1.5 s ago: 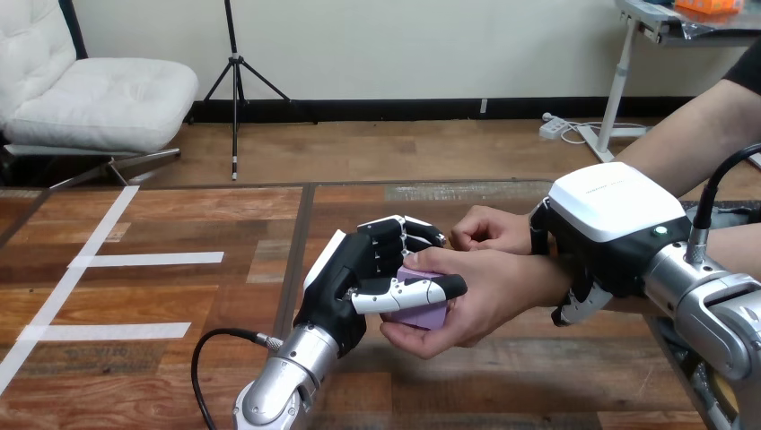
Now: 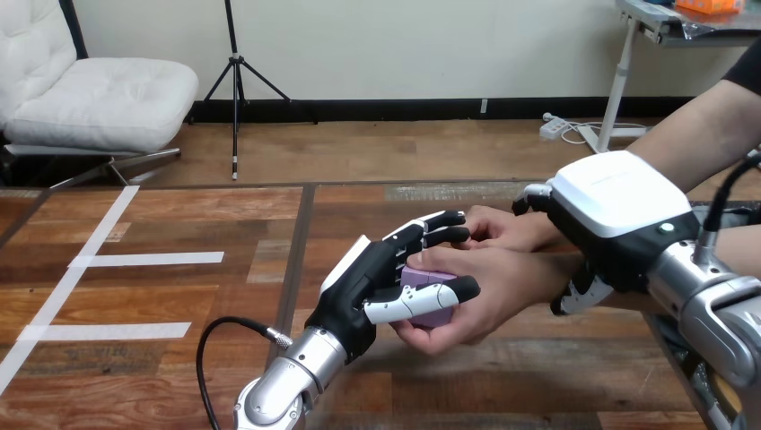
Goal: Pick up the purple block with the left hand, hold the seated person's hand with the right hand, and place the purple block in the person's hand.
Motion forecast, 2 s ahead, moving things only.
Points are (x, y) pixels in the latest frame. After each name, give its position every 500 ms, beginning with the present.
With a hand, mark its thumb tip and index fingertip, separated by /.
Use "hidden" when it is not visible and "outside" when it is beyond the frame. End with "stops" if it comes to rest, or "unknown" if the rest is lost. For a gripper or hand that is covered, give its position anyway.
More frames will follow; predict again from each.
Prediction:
left robot hand: (477, 286)/(468, 234) (473, 284)/(467, 231) (468, 282)/(465, 228) (434, 266)/(428, 207) (391, 246)/(381, 181)
right robot hand: (553, 309)/(516, 210) (535, 281)/(515, 177) (517, 254)/(514, 144) (512, 238)/(529, 131) (510, 226)/(548, 123)
person's left hand: (409, 260)/(391, 321) (409, 258)/(389, 320) (409, 256)/(387, 319) (411, 258)/(384, 314) (413, 262)/(381, 308)

